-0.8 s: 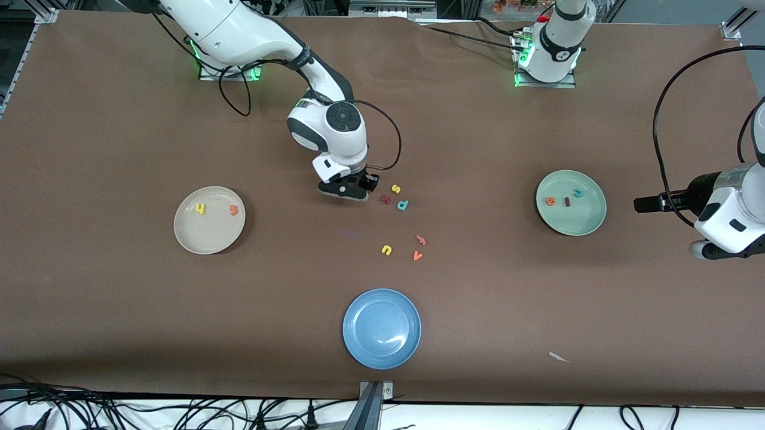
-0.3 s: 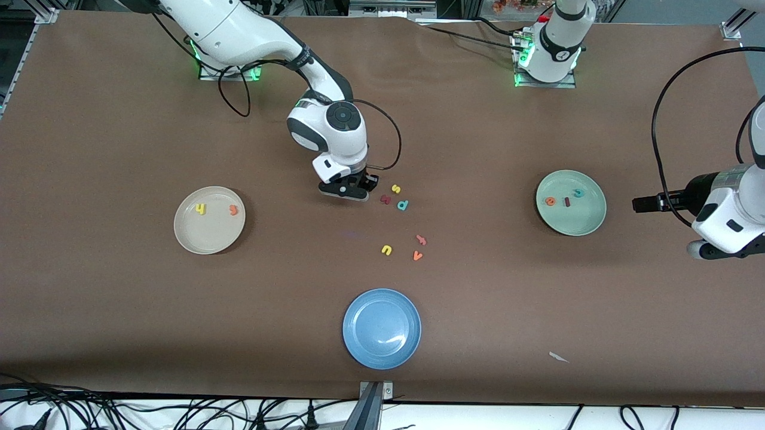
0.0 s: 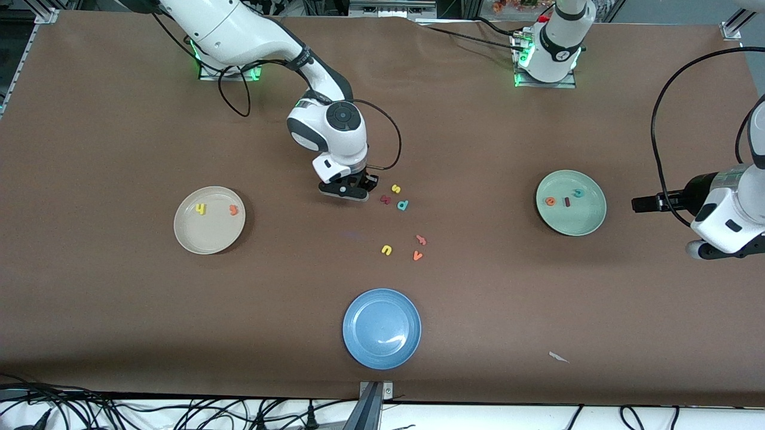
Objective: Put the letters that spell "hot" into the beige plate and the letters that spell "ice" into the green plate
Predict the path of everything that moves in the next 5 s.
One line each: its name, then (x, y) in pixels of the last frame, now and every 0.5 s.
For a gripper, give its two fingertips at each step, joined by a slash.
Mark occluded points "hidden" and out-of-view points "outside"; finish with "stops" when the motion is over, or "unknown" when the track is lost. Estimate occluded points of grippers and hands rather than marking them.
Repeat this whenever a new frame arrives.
robot's left gripper: (634, 204)/(678, 198) (632, 204)/(676, 199) (634, 210)/(678, 204) (638, 220)/(681, 215) (637, 220)/(681, 215) (632, 219)/(676, 215) stops
robot's right gripper: (349, 191)/(361, 193) (351, 192)/(359, 194) (332, 204)/(341, 205) (282, 196)/(292, 197) (217, 201)/(228, 200) (185, 205)/(197, 204) (176, 206)/(200, 203) (169, 207)/(203, 204) (164, 202)/(203, 199) (126, 185)/(169, 179) (85, 176)/(131, 168)

